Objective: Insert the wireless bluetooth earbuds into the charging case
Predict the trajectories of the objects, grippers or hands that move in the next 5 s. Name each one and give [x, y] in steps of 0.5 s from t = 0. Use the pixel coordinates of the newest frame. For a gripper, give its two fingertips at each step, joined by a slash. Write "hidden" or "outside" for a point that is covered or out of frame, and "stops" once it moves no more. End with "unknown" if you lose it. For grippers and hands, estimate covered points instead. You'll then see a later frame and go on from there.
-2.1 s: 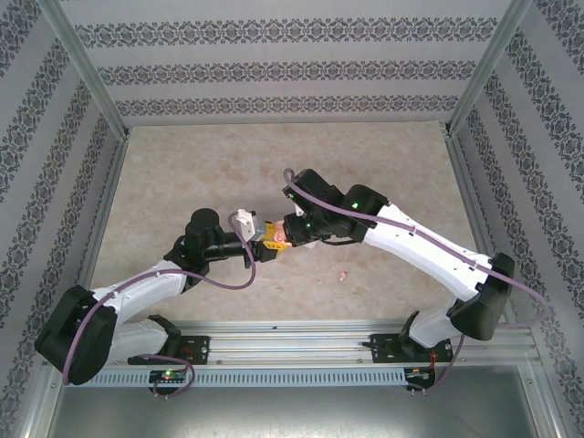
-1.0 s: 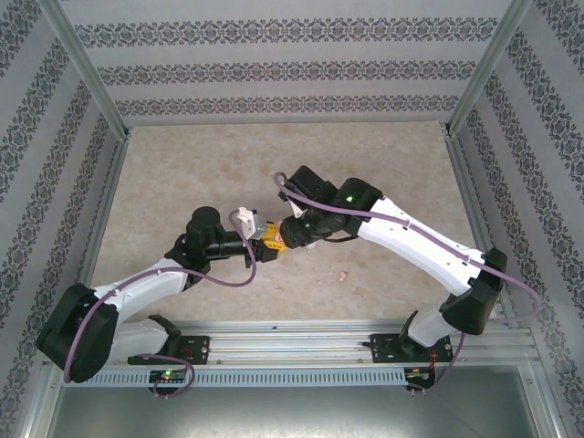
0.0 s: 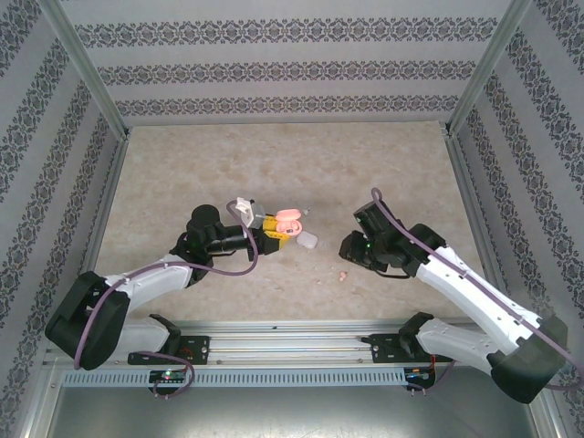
pink earbud: [343, 276] [342, 276] [341, 277] [337, 276] [331, 274] hidden hidden hidden hidden hidden hidden
robot's left gripper: [286, 226]/[288, 233] [286, 225]/[288, 232] [284, 227]/[286, 234] [280, 228]/[283, 235] [280, 229]/[282, 236] [279, 230]/[281, 237] [278, 232]/[280, 239] stops
robot's right gripper: [344, 251]/[355, 256] [341, 269]/[351, 274] [336, 275]/[351, 279] [317, 267]/[332, 268] [316, 258]/[330, 259] [322, 267]/[333, 268] [315, 269]/[323, 270] [311, 273]/[319, 275] [321, 279]/[329, 281] [334, 278]/[341, 280] [333, 270]/[340, 272]

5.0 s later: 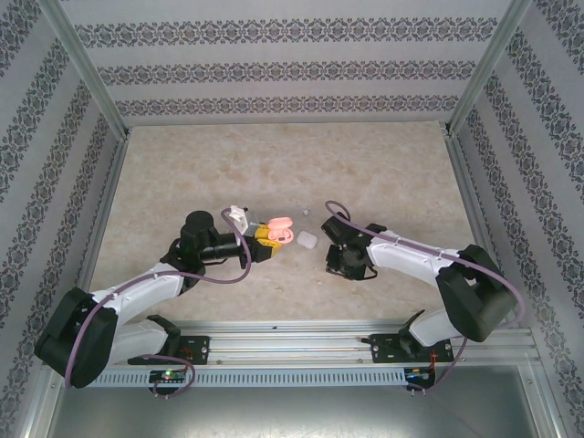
robot's right gripper: [333, 270]/[340, 272] [326, 268]/[335, 272] [326, 271]/[335, 276] [329, 264]/[338, 269] [331, 254]/[339, 259] [332, 250]/[341, 255] [331, 250]/[339, 255] [324, 253]/[332, 258] [327, 255]/[336, 260] [329, 250]/[338, 255] [332, 251]/[336, 253]

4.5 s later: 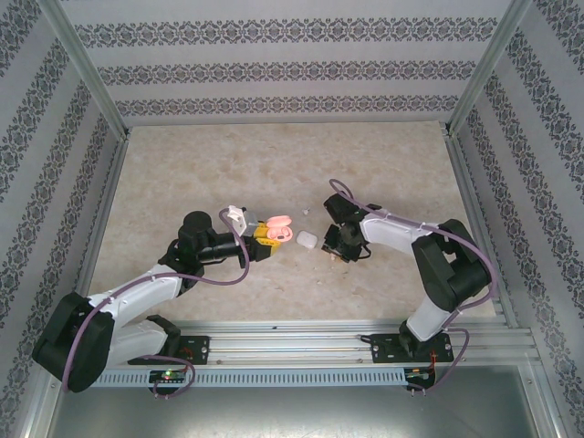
pink earbud: [333, 257] hidden hidden hidden hidden hidden hidden hidden hidden [272, 235] hidden
robot's right gripper: [329, 250]/[338, 255] [332, 251]/[336, 253] [332, 243]/[335, 245] [311, 236]/[313, 236] [272, 223]/[276, 223] [270, 225]/[273, 226] [267, 226]/[274, 226] [266, 226]/[277, 226] [272, 226]/[285, 226] [278, 219]/[284, 219] [272, 232]/[277, 231]

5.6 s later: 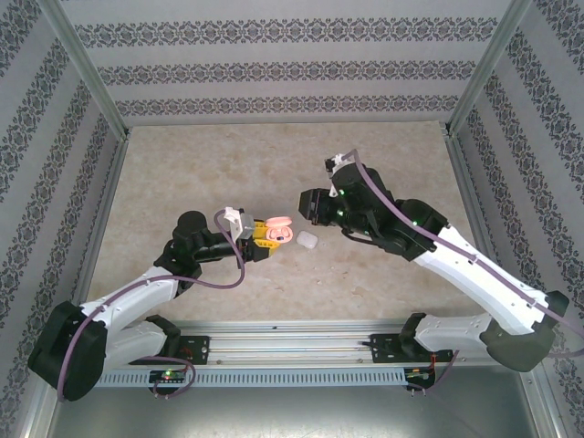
pink charging case: [279, 230] [279, 230] [279, 229] [278, 222] [277, 215] [279, 215] [295, 216] [282, 213] [259, 208] stops
robot's left gripper: [276, 232]/[278, 240] [276, 231]/[278, 240] [276, 229]/[278, 237] [277, 223]/[280, 230] [277, 215]/[279, 222] [277, 211]/[282, 226] [246, 188]/[261, 206] [243, 195]/[259, 208] [234, 208]/[252, 220] [235, 211]/[252, 224] [245, 215]/[258, 227]
robot's right gripper: [301, 201]/[309, 201] [284, 209]/[297, 210] [289, 221]/[305, 224] [279, 218]/[293, 226] [279, 211]/[283, 217] [280, 211]/[283, 217] [299, 211]/[303, 217] [279, 206]/[284, 211] [259, 203]/[264, 207] [264, 205]/[276, 210] [281, 197]/[296, 199]

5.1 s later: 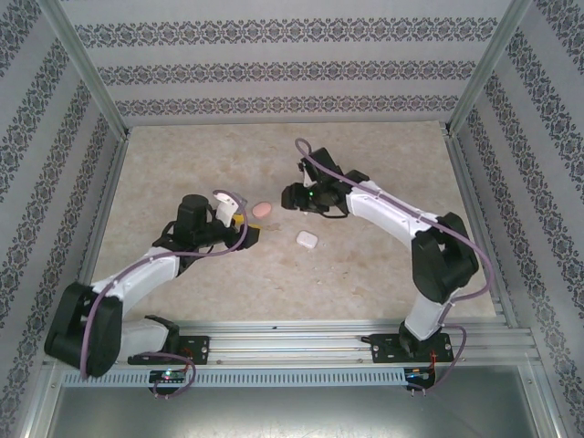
white charging case: [308, 240] [308, 240] [308, 240] [308, 240] hidden [281, 234] [276, 233] hidden hidden hidden hidden
robot's left gripper: [248, 217]/[260, 228] [274, 217]/[285, 228] [269, 215]/[283, 223] [259, 220]/[273, 226] [255, 222]/[268, 227] [246, 217]/[259, 220] [256, 219]/[264, 224] [260, 227]/[267, 231] [265, 231]/[270, 234] [272, 227]/[274, 228] [275, 220]/[276, 220]
robot's right gripper: [286, 202]/[301, 204] [313, 232]/[331, 232] [310, 235]/[328, 233] [296, 241]/[314, 233] [297, 251]/[313, 240] [300, 252]/[309, 244] [277, 238]/[285, 226] [276, 243]/[284, 231] [272, 240]/[280, 228] [273, 243]/[281, 231] [279, 236]/[296, 221]

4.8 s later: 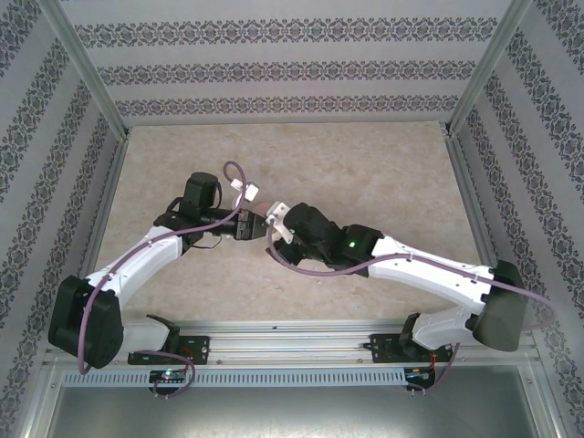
white charging case: hidden [280, 217] [279, 215] [277, 213] [275, 211] [275, 212] [276, 211] [277, 209] [276, 206] [275, 203] [273, 201]
robot's left gripper: [274, 227]/[275, 228] [276, 213]/[276, 214] [275, 202]/[275, 203] [275, 203]/[275, 204] [273, 207]/[273, 208] [272, 207]/[271, 209] [272, 207]/[272, 208] [271, 205]/[271, 207] [271, 202]/[271, 204] stops
robot's right gripper: [272, 244]/[286, 228] [301, 213]/[317, 207] [295, 206]/[305, 204] [282, 207]/[288, 205] [278, 212]/[283, 208] [279, 211]/[282, 209] [295, 193]/[300, 193] [288, 211]/[298, 211] [279, 210]/[289, 211] [283, 199]/[292, 204] [276, 197]/[283, 207]

